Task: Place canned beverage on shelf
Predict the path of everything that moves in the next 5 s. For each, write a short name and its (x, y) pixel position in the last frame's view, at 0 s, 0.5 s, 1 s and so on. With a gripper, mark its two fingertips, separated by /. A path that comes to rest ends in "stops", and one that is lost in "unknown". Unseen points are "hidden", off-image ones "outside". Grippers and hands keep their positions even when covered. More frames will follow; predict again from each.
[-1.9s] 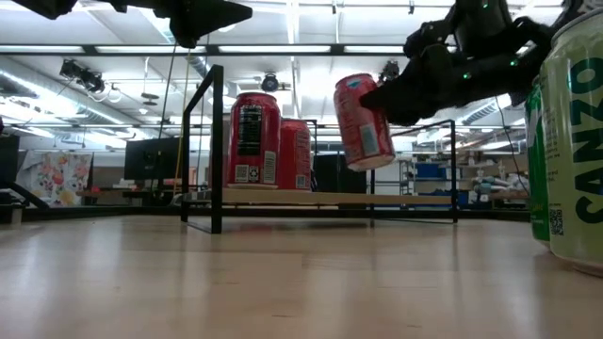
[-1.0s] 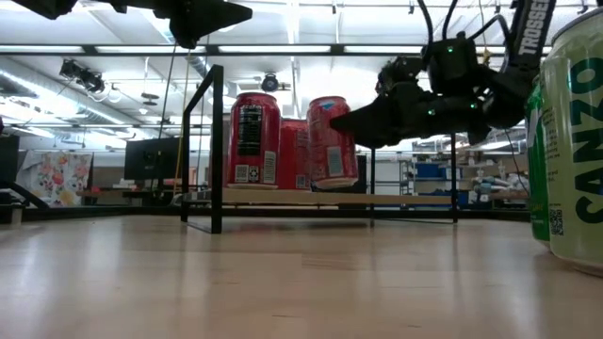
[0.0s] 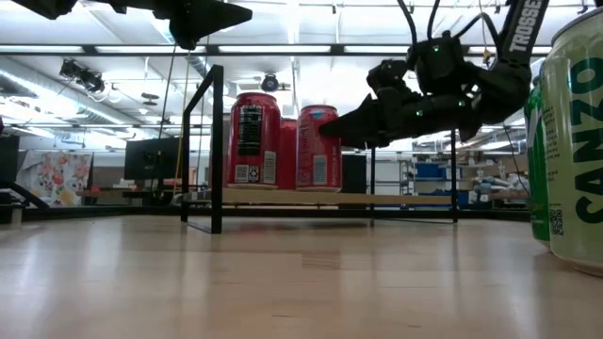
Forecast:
robot's right gripper: (321, 128)/(322, 137) (339, 132)/(347, 134) (352, 141)/(350, 148) (342, 164)/(346, 165) (346, 161)/(343, 164) (343, 148)/(338, 154) (333, 136)/(331, 144) (334, 152)/(340, 153) (333, 143)/(332, 148) (331, 133)/(331, 140) (325, 105)/(322, 113)

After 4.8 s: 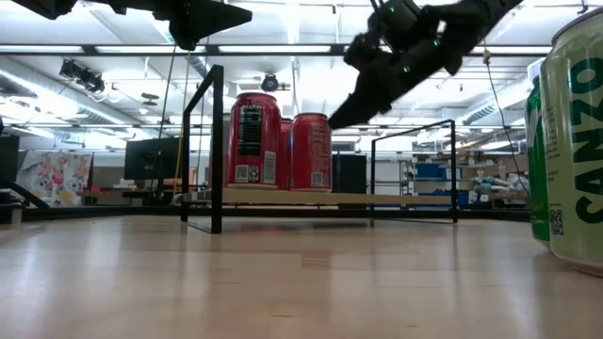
robot's right gripper: (329, 121)/(327, 129) (323, 94)/(318, 107) (325, 111)/(317, 127) (335, 126)/(326, 136) (355, 100)/(348, 112) (414, 77)/(391, 100) (562, 12)/(477, 72) outside/(565, 41) outside outside outside

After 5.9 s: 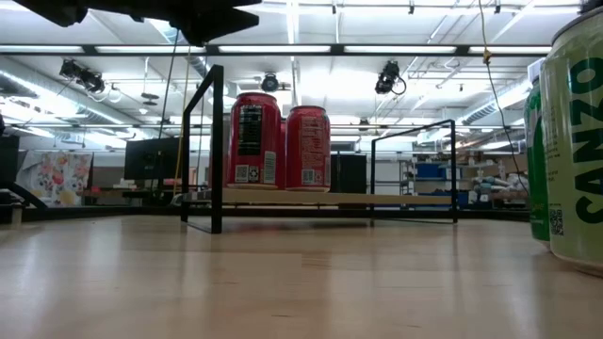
slim blue and silver can: hidden (509, 104) (403, 113) (361, 112) (339, 138) (333, 153) (332, 154) (330, 155) stops
robot's left gripper: (259, 18)/outside (255, 16)/outside outside (247, 3)/outside (246, 6)/outside (246, 9)/outside (246, 10)/outside (246, 10)/outside stops
robot's right gripper: outside (525, 83)/(503, 86) (412, 96)/(408, 97) (363, 96)/(366, 98) (333, 120)/(338, 124) (335, 139)/(340, 144) (330, 138)/(336, 145) (328, 137)/(335, 145) (327, 136)/(334, 144) (343, 129)/(349, 138) (376, 85)/(372, 100)

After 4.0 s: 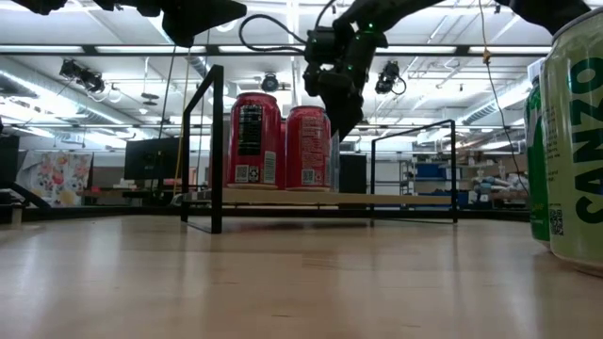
green Sprite can: (573, 162) (573, 162) (573, 162) (573, 162) (573, 162) (573, 162) (512, 149) (450, 136) (414, 137) (381, 134) (361, 145)
robot's right gripper: (327, 136)/(334, 144) (343, 129)/(349, 138) (376, 85)/(372, 100) (486, 31)/(443, 65) (574, 24)/(487, 70) outside/(520, 112) outside/(521, 131) (484, 120)/(435, 106) (435, 131)/(408, 114) (383, 116)/(384, 115) (357, 123)/(370, 130)

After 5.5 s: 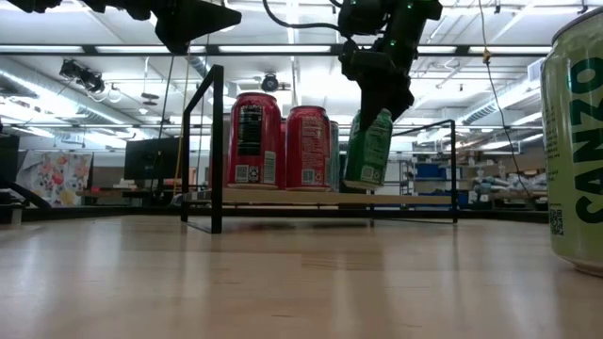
light green Sanzo can: (594, 146) (594, 146) (594, 146) (594, 146) (594, 146) (594, 146) (585, 149) (574, 153) (564, 157) (508, 165) (454, 173)
robot's right gripper: (363, 128)/(377, 136) (362, 132)/(375, 139) (354, 125)/(369, 135) (364, 116)/(376, 129) (393, 111)/(401, 125) (454, 30)/(417, 75) outside/(457, 48) outside/(505, 82) (601, 84)/(504, 116) (462, 132)/(450, 140) (451, 148)/(433, 150)

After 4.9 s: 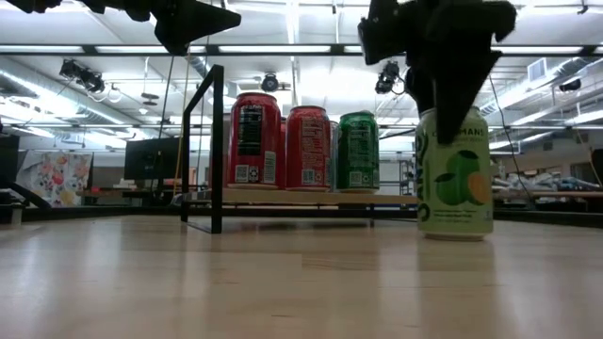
light green Sanzo can: (454, 173) (455, 173) (456, 172) (456, 172) (456, 172) (455, 173) (477, 173) (476, 172) (473, 172) (474, 172) (480, 171)
robot's right gripper: (444, 145)/(431, 147) (469, 127)/(423, 134) (506, 125)/(425, 131) (492, 135)/(415, 133) (496, 139)/(416, 134) (488, 142)/(420, 141) (491, 136)/(441, 142) (455, 140)/(455, 145) (463, 138)/(447, 150) (508, 138)/(432, 147) (523, 156)/(437, 158)

